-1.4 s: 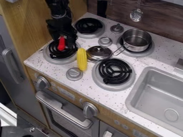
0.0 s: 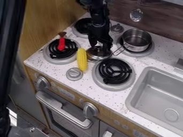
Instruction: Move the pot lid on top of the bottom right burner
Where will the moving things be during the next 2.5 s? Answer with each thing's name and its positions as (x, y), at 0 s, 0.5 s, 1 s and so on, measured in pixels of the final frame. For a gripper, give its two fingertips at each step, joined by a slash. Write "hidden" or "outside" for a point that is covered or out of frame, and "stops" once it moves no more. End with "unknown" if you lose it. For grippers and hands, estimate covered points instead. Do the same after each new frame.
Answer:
silver pot lid: (99, 53) (98, 53) (99, 53) (99, 45) (104, 56) (109, 69)
black robot gripper: (93, 47)/(106, 53) (95, 49)/(102, 52) (97, 50)/(101, 52) (97, 44)/(102, 46) (102, 54)/(107, 57) (107, 67)/(112, 70)

